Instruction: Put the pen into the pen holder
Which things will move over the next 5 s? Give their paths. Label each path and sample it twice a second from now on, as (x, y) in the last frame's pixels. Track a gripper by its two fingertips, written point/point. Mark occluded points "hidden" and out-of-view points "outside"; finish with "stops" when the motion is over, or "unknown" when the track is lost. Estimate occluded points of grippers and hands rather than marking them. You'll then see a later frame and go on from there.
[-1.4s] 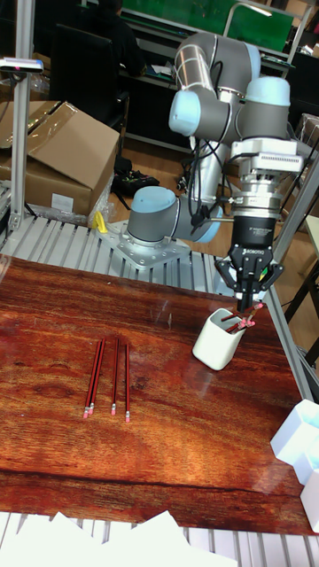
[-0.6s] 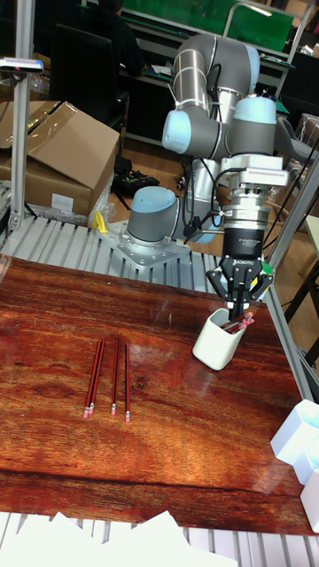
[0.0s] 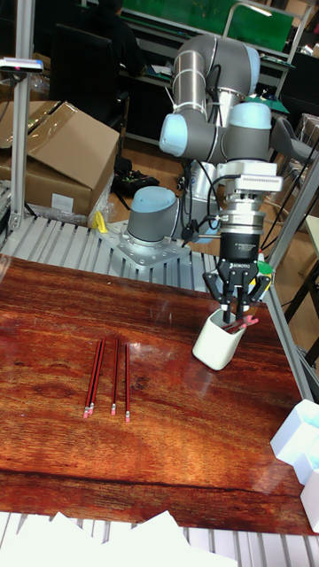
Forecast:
black two-finger gripper: (226, 322)/(239, 322) (220, 310)/(234, 310) (215, 297)/(228, 299) (201, 299)/(213, 301) (176, 323)/(183, 325) (166, 334)/(170, 335) (166, 336)/(170, 337) (165, 337)/(170, 338) (168, 342)/(172, 343) (170, 347)/(175, 348) (172, 351)/(176, 352)

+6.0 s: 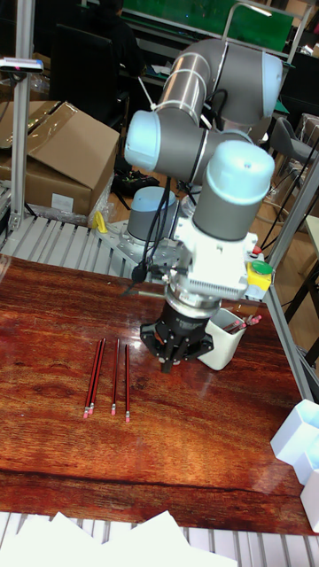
black two-finger gripper: (163, 372)/(168, 373) (164, 378)/(169, 379) (154, 379)/(158, 380) (143, 380)/(148, 381) (138, 386)/(143, 387) (133, 391)/(138, 392) (136, 396)/(141, 397) (132, 393)/(140, 395) (126, 389)/(139, 391) (123, 387)/(138, 389) (122, 386)/(137, 388)

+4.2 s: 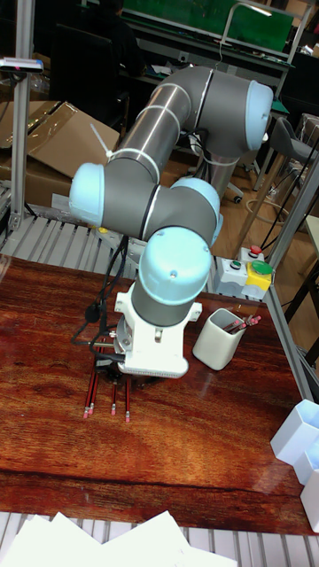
red pencil with pink eraser: (128, 383) (128, 383) (128, 383) (128, 383) (127, 383) (127, 382) (130, 382) (137, 381) (145, 381) (150, 388) (154, 403)
black two-finger gripper: (124, 387)/(138, 389) (123, 387)/(137, 389) (122, 386)/(137, 388) (122, 385)/(135, 387) (122, 383)/(134, 385) (123, 382)/(131, 384) (127, 382)/(133, 383) (134, 382)/(141, 383) (142, 382)/(148, 383) (147, 391)/(154, 392) (150, 407)/(158, 408)

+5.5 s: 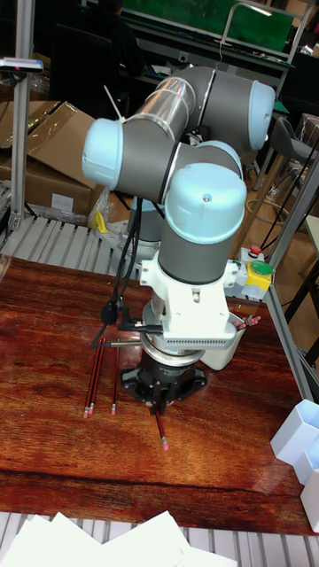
red pencil with pink eraser: (158, 412) (181, 385) (205, 359) (220, 347) (220, 355) (221, 363) (230, 347) (235, 331) (236, 318) (238, 305) (242, 301)
black two-finger gripper: (153, 414)/(161, 414) (177, 387)/(186, 387) (201, 360)/(210, 361) (216, 347)/(225, 348) (216, 356)/(225, 356) (216, 364)/(226, 365) (226, 348)/(235, 348) (232, 332)/(241, 332) (234, 318)/(243, 319) (236, 305)/(245, 305) (240, 301)/(249, 301)

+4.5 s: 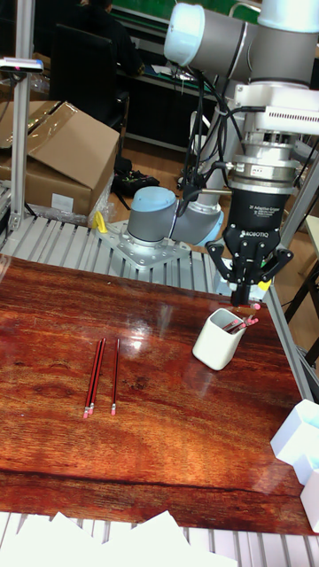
red pencil with pink eraser: (238, 305) (242, 301) (246, 297) (249, 293) (249, 291) (249, 288) (246, 288) (239, 291) (233, 295) (237, 298) (239, 304)
black two-finger gripper: (236, 305)/(245, 305) (240, 301)/(249, 301) (244, 296)/(252, 297) (246, 293)/(255, 293) (246, 290)/(254, 291) (245, 287)/(254, 288) (242, 287)/(251, 288) (235, 291)/(243, 291) (228, 294)/(236, 295) (233, 298)/(241, 298) (237, 303)/(244, 303)

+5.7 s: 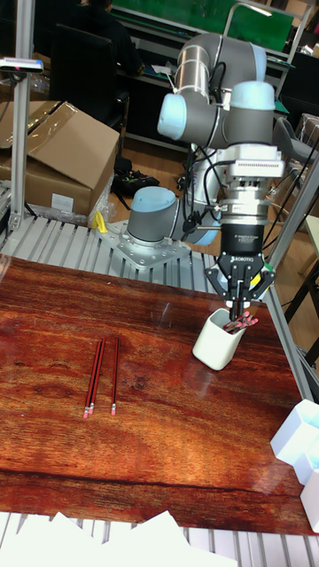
red pencil with pink eraser: (229, 336) (231, 336) (233, 336) (236, 338) stops
red pencil with pink eraser: (234, 322) (231, 327) (228, 333) (228, 337) stops
white pen holder: (219, 339) (219, 340) (220, 341) (225, 344) stops
black two-finger gripper: (232, 320)/(239, 320) (230, 325)/(237, 325) (226, 329)/(234, 330) (220, 329)/(237, 330) (216, 320)/(232, 321) (212, 305)/(223, 306) (189, 301)/(197, 302) (137, 306)/(142, 308) (128, 316)/(138, 318) (117, 327)/(133, 330) (106, 339)/(129, 341)

